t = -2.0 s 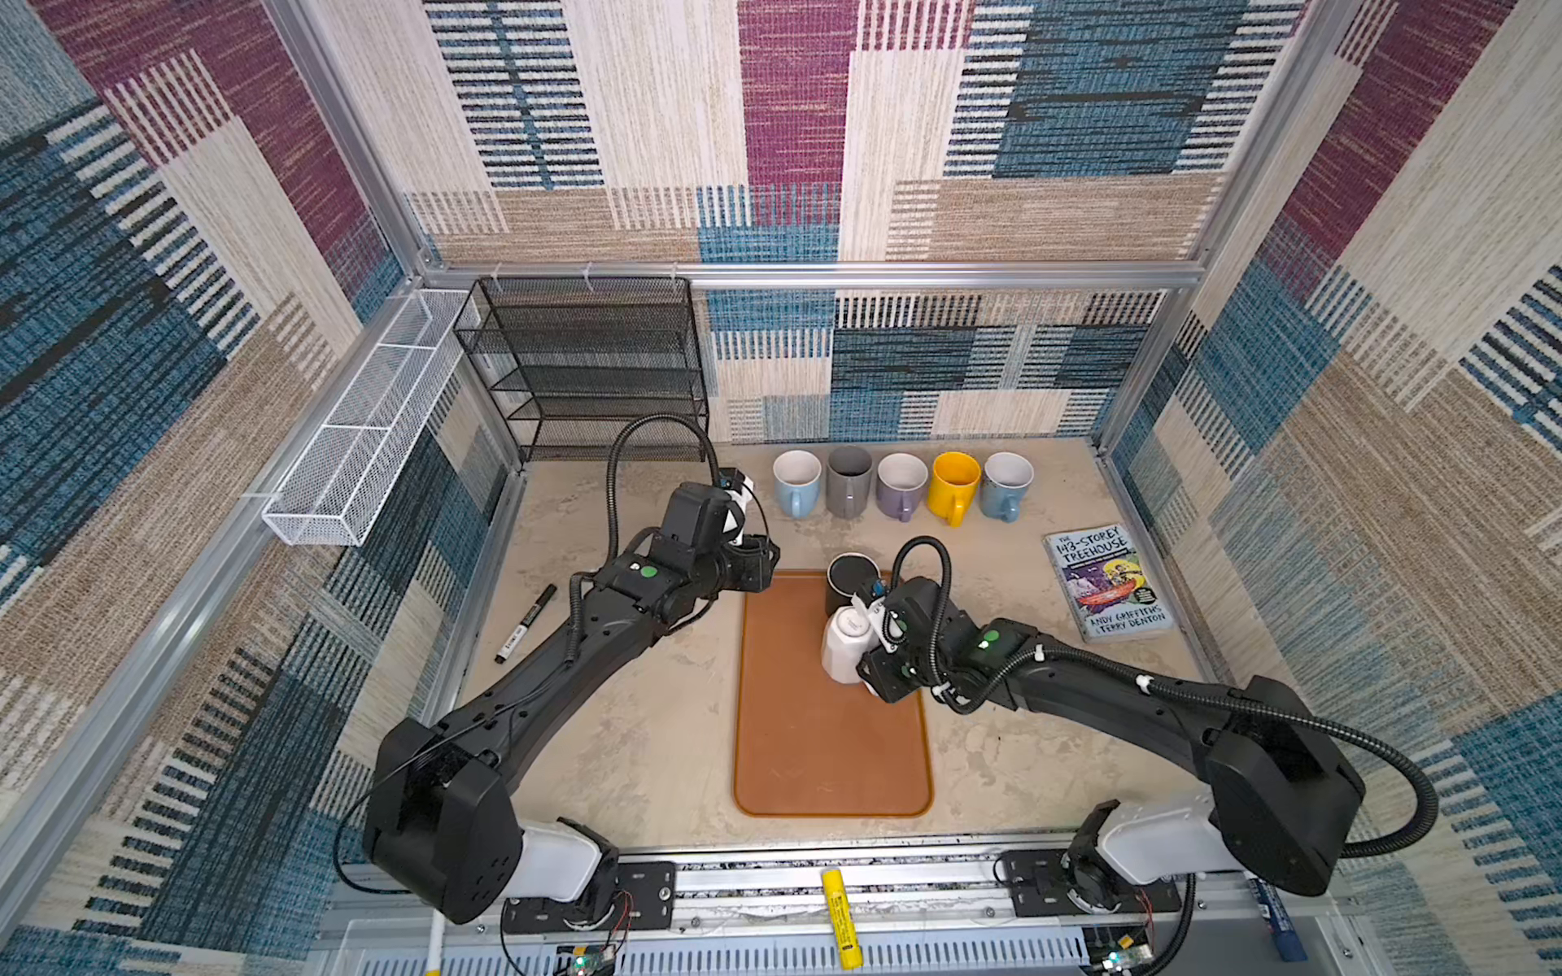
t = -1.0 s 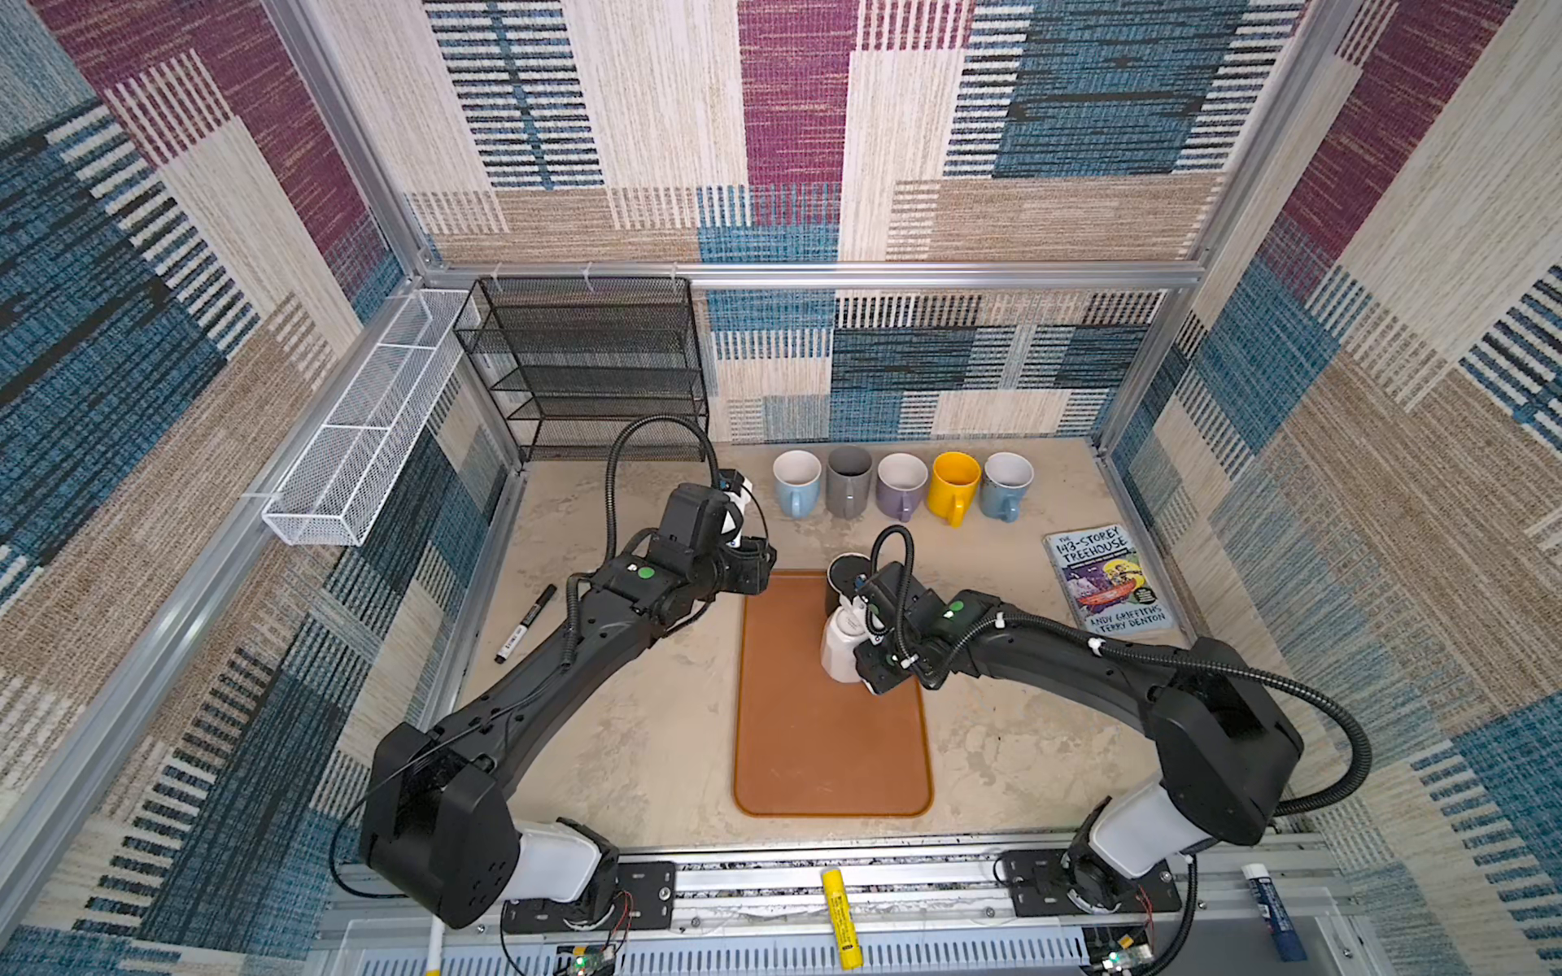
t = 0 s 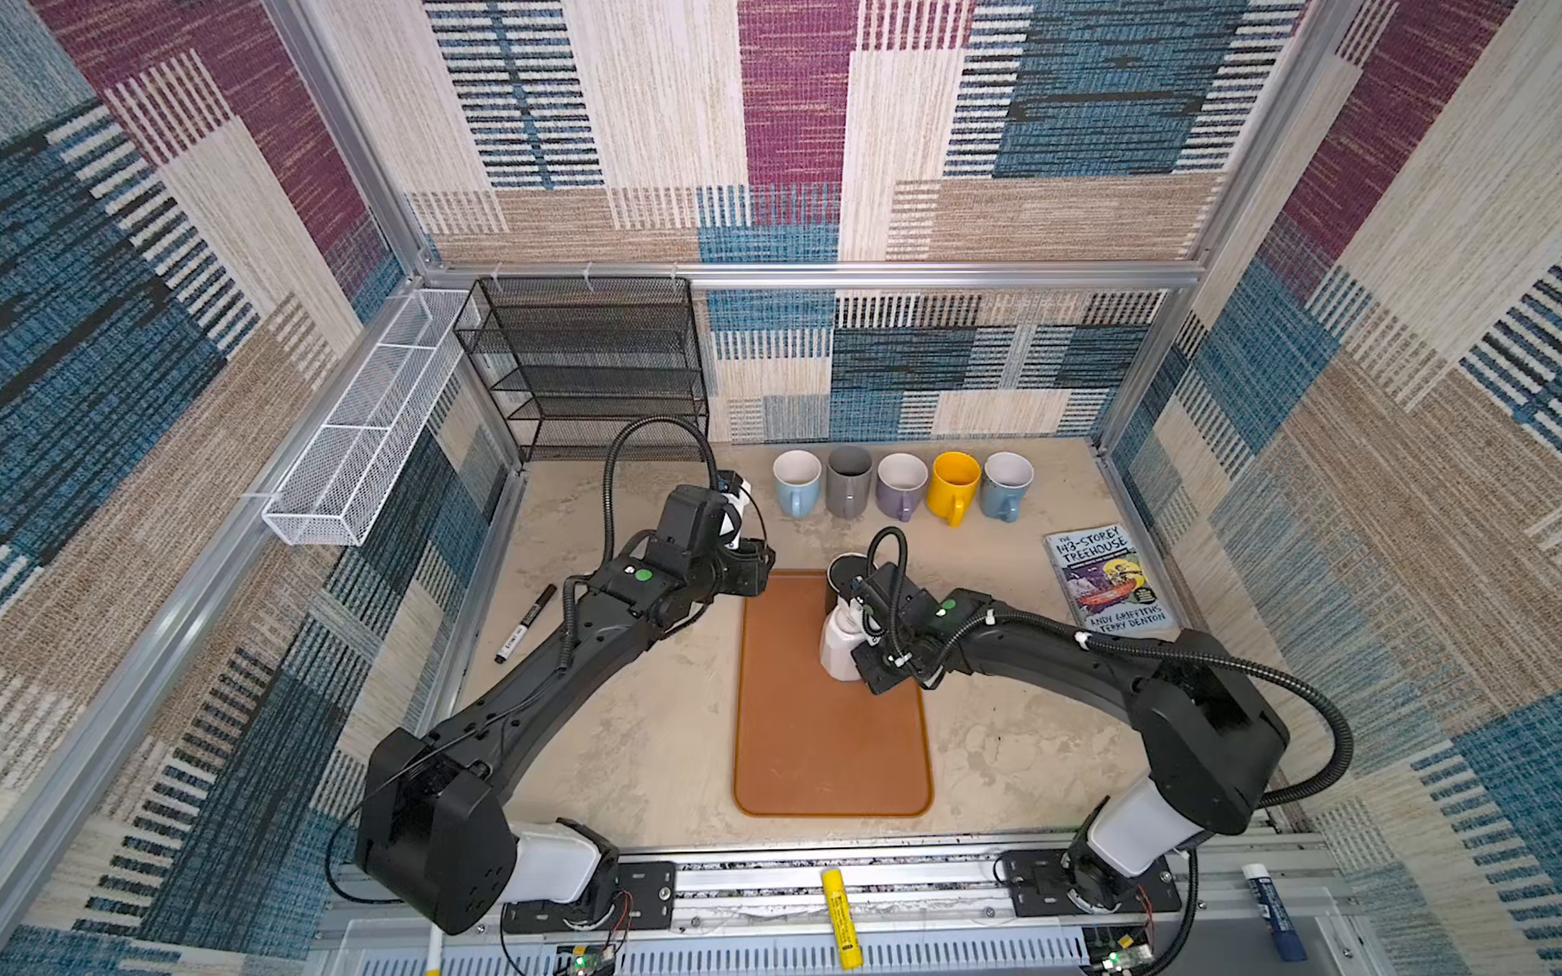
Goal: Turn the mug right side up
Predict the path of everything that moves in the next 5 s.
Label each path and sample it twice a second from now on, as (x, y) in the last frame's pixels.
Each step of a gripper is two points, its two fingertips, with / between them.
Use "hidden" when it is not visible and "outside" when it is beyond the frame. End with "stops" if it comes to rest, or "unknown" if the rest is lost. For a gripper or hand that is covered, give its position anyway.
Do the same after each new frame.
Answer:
white mug: (847, 644) (849, 644) (849, 644) (842, 634) (820, 598) (837, 540) (840, 510) (847, 502) stops
robot's left gripper: (746, 555)/(774, 558) (745, 555)/(774, 558) (745, 556)/(774, 559) (744, 552)/(772, 555) (741, 549)/(769, 553) (752, 553)/(777, 559) (775, 552)/(796, 564) (803, 548)/(816, 566) (818, 538)/(826, 556) (825, 531)/(829, 545) (825, 530)/(827, 536)
robot's right gripper: (862, 671)/(875, 664) (865, 671)/(874, 666) (863, 675)/(871, 670) (859, 668)/(866, 663) (835, 631)/(842, 626) (844, 575)/(848, 569) (845, 548)/(847, 540) (847, 544)/(847, 535) stops

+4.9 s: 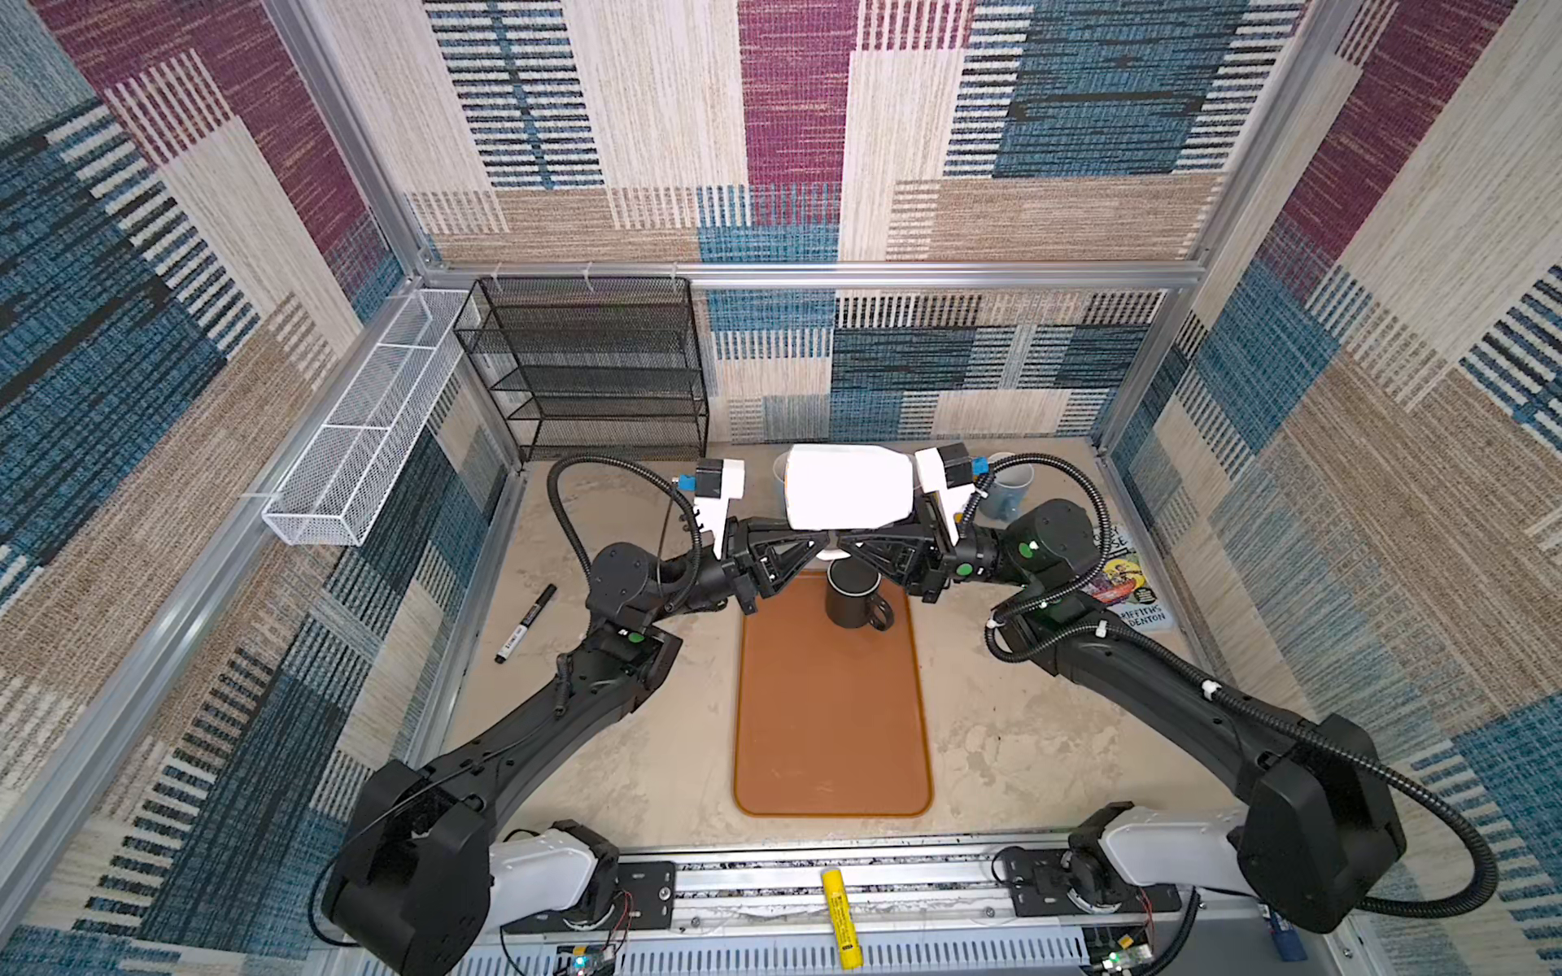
white mug: (849, 490) (847, 488) (844, 486) (849, 488) (847, 486) (845, 486) (842, 488) (840, 494) (838, 495) (833, 494) (817, 506)

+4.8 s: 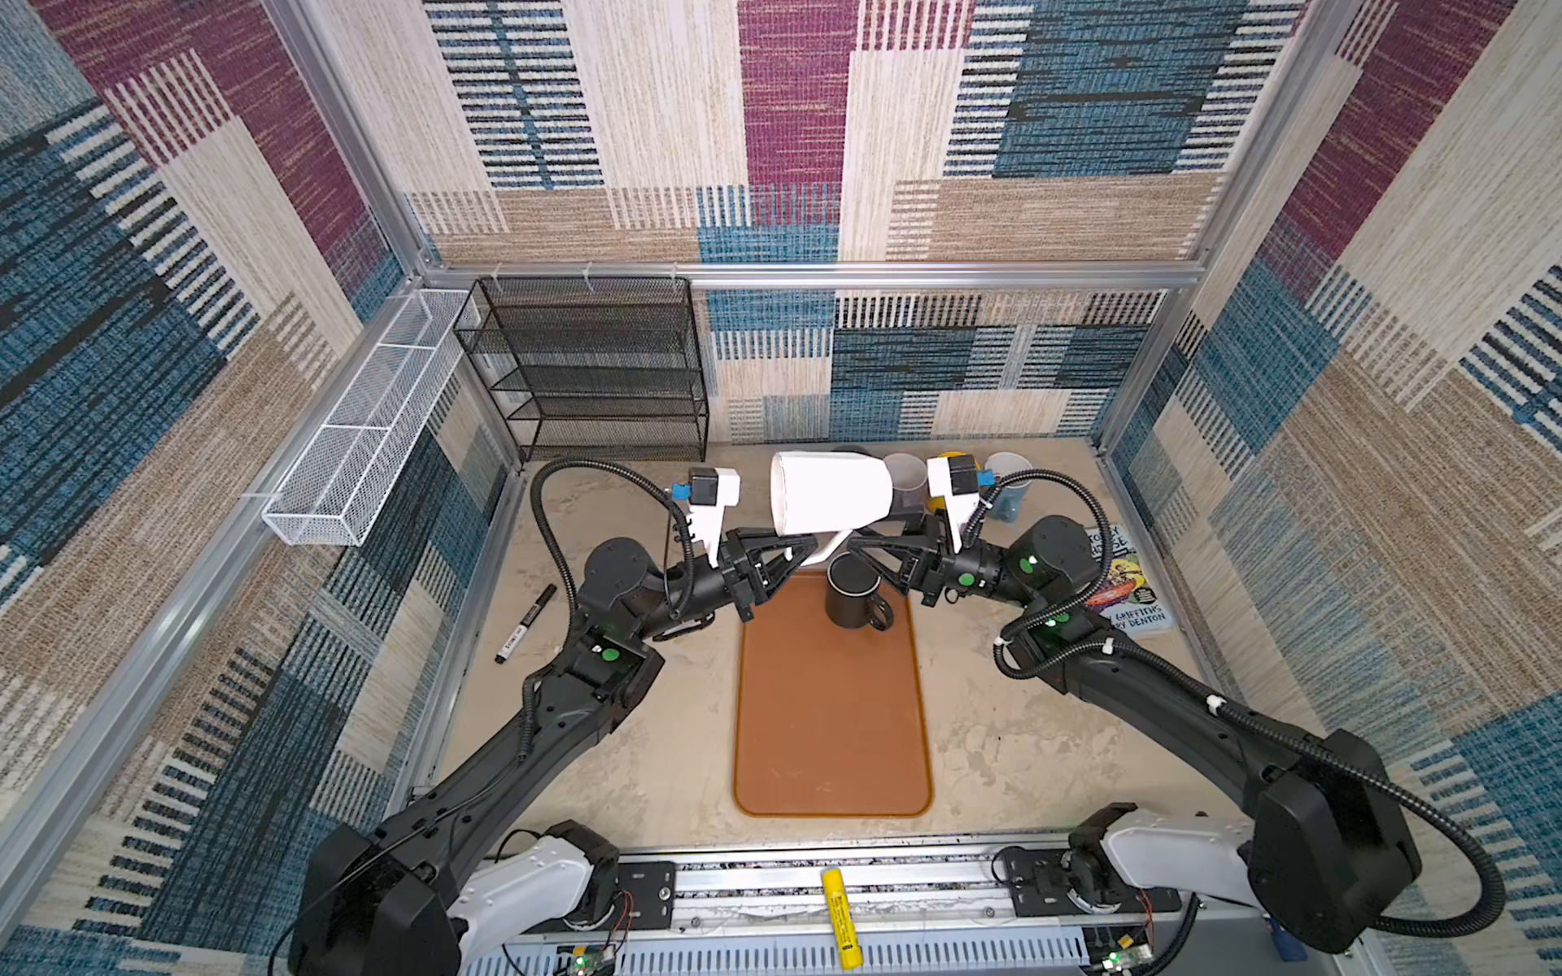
white mug: (830, 495) (798, 521) (767, 523) (736, 508) hidden hidden hidden hidden hidden hidden hidden
robot's left gripper: (811, 535)/(814, 539) (785, 557)/(791, 559) (749, 574)/(755, 574) (721, 561)/(728, 561) (718, 543)/(725, 543) (726, 526)/(732, 526) (736, 512)/(743, 512) stops
robot's right gripper: (850, 541)/(853, 521) (866, 545)/(874, 530) (872, 564)/(882, 551) (883, 564)/(893, 552) (888, 565)/(899, 553) (895, 570)/(905, 558) (904, 578)/(915, 565) stops

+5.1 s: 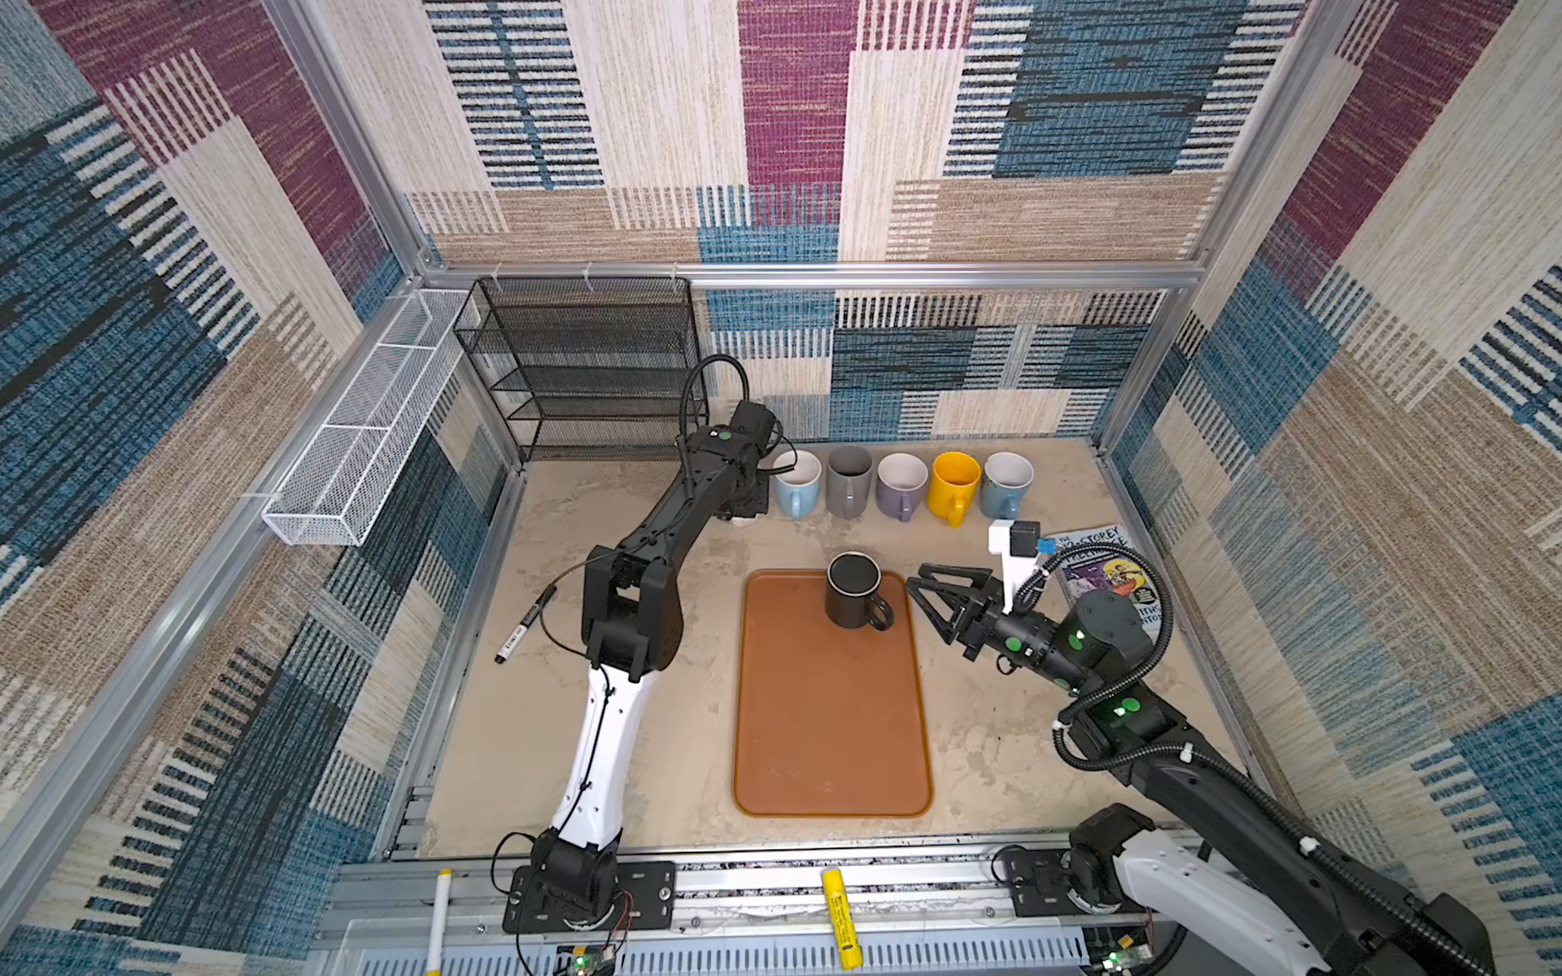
robot's left gripper: (732, 508)/(744, 509) (725, 498)/(747, 499) (717, 495)/(740, 496) (732, 556)/(752, 556) (759, 572)/(777, 570) (759, 567)/(777, 566) (749, 570)/(767, 569) stops
robot's right gripper: (908, 582)/(920, 569) (901, 582)/(916, 570) (895, 590)/(915, 581) (881, 598)/(903, 589) (870, 605)/(892, 595) (864, 613)/(887, 602) (867, 611)/(889, 600) (869, 609)/(889, 599) (865, 607)/(881, 599) stops

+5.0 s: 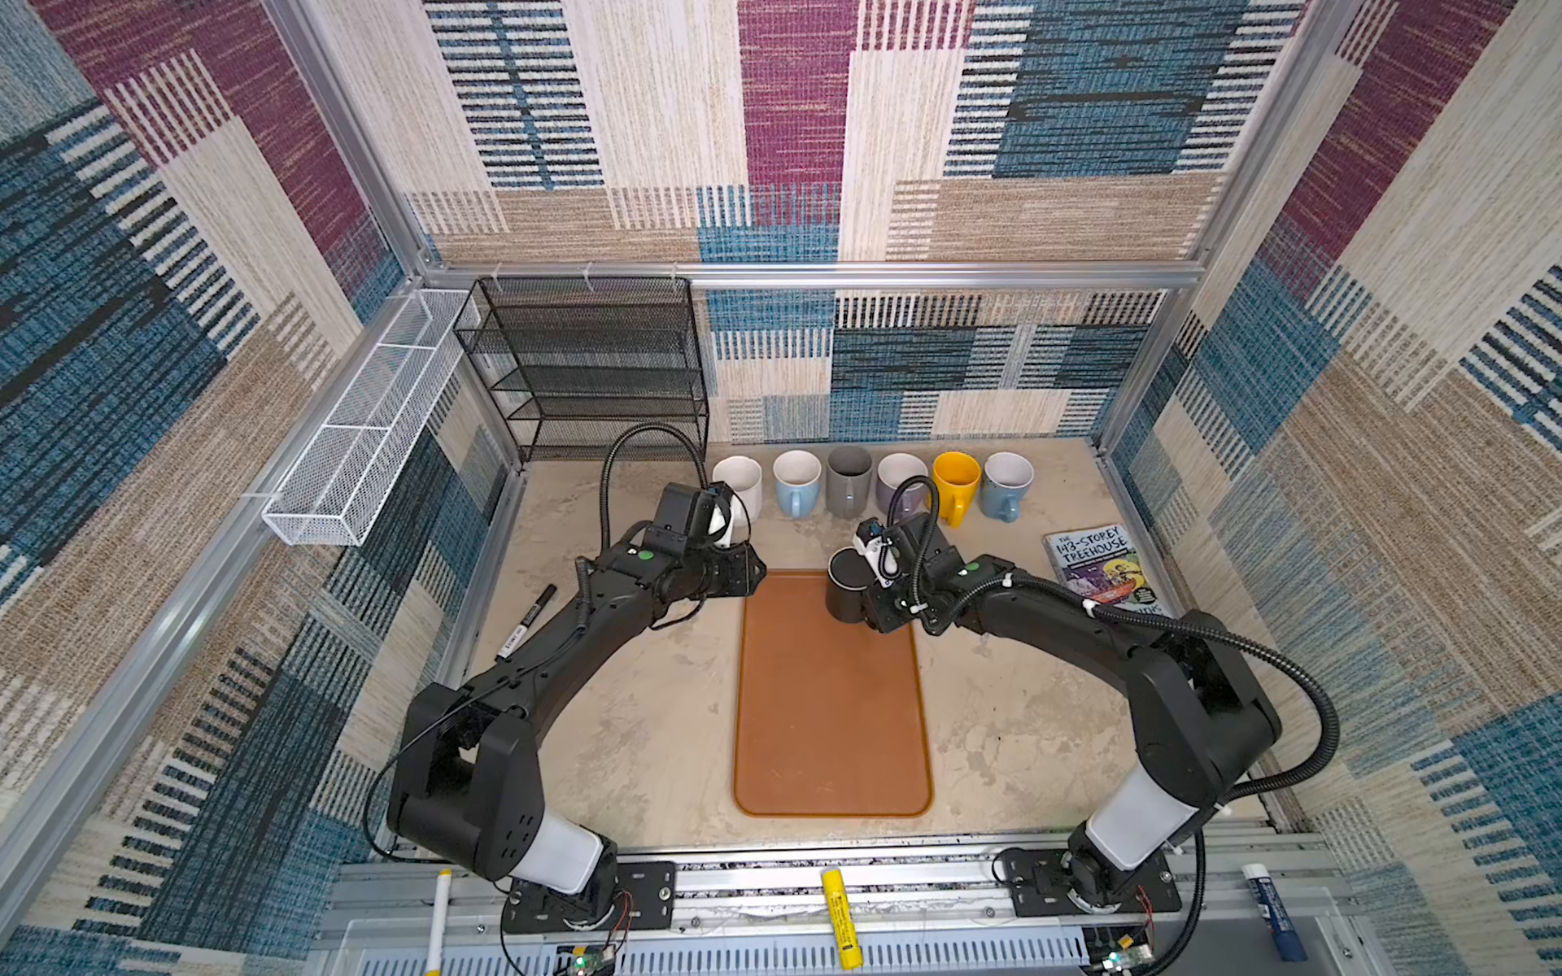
black mug: (852, 586) (844, 587) (833, 586) (821, 579) (814, 559) (811, 522) (810, 484) (810, 460) (805, 458) (799, 459) (793, 461)
robot's left gripper: (748, 573)/(766, 572) (748, 571)/(766, 570) (746, 570)/(764, 569) (741, 567)/(760, 567) (738, 561)/(757, 562) (754, 554)/(770, 554) (760, 538)/(774, 539) (783, 518)/(795, 520) (800, 505)/(809, 510) stops
robot's right gripper: (866, 604)/(875, 600) (862, 604)/(870, 600) (850, 602)/(858, 598) (843, 593)/(849, 590) (843, 577)/(848, 574) (841, 543)/(844, 539) (845, 508)/(847, 504) (848, 486)/(849, 481) (849, 485)/(848, 480) (833, 495)/(831, 489) (824, 505)/(822, 499)

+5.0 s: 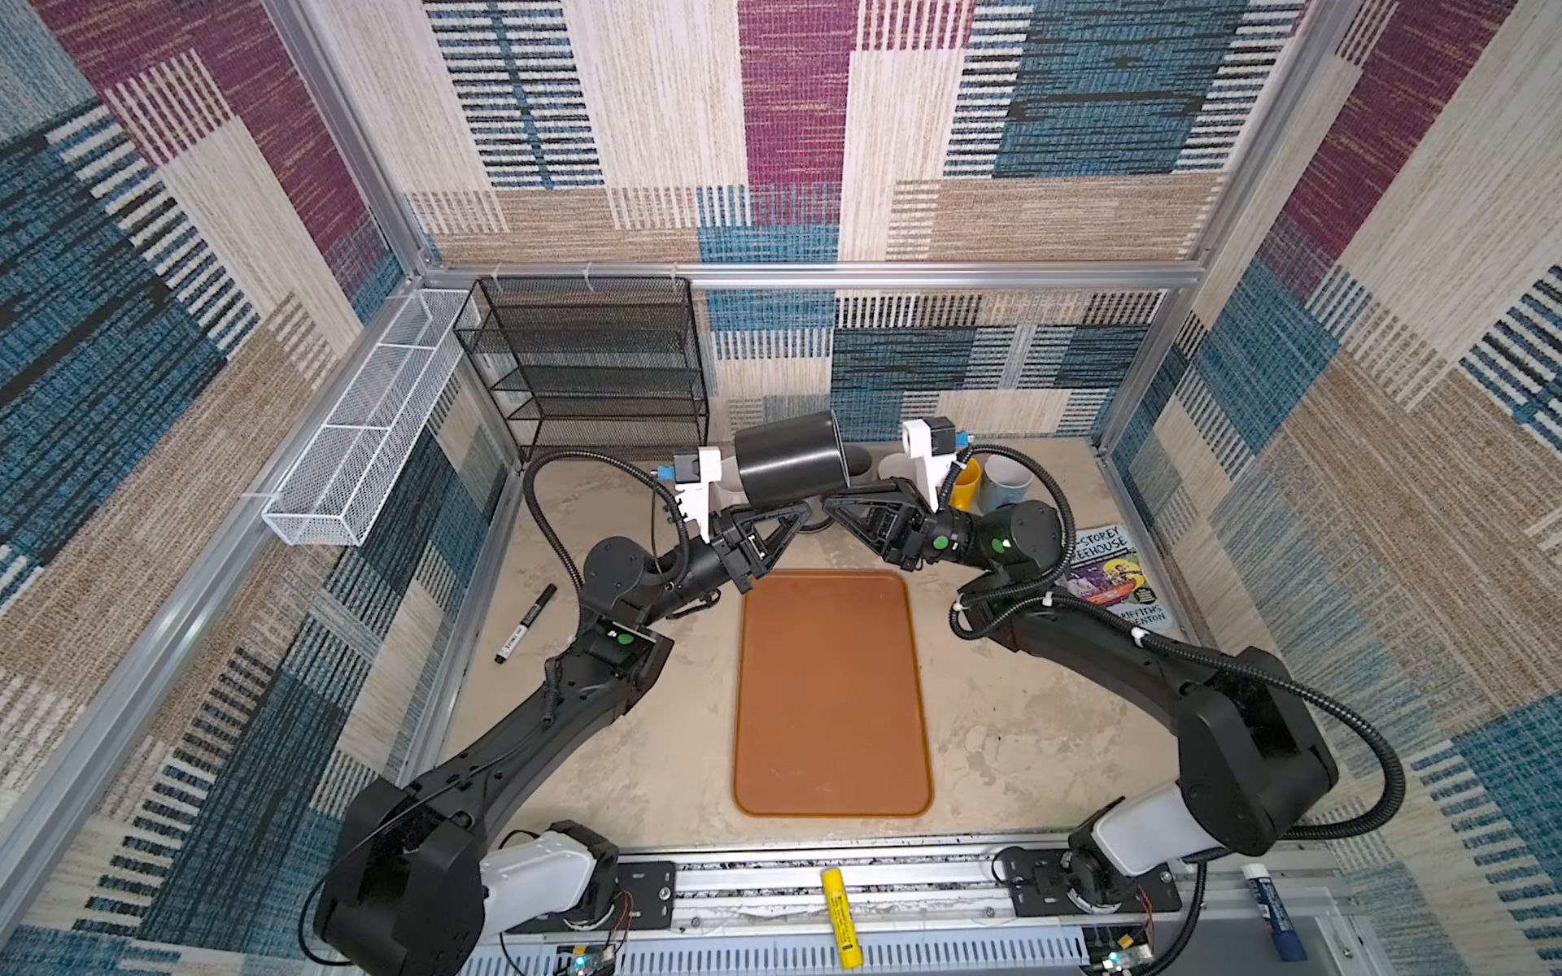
black mug: (793, 461) (799, 461) (810, 466) (818, 466) (815, 467) (813, 468) (813, 473) (813, 476) (809, 483) (787, 500) (743, 522)
robot's left gripper: (804, 503)/(807, 507) (807, 504)/(809, 508) (809, 503)/(810, 511) (809, 507)/(809, 510) (805, 511)/(807, 516) (802, 509)/(804, 513) (801, 513)/(803, 516) (801, 516)/(804, 519) (798, 522)/(803, 525) (773, 535)/(779, 537) (730, 558)/(737, 559)
robot's right gripper: (824, 505)/(822, 499) (826, 510)/(823, 503) (826, 519)/(823, 511) (825, 524)/(822, 516) (822, 527)/(820, 520) (825, 534)/(822, 517) (832, 541)/(829, 523) (860, 549)/(860, 532) (868, 559)/(869, 543) (874, 558)/(875, 541) (882, 552)/(884, 537)

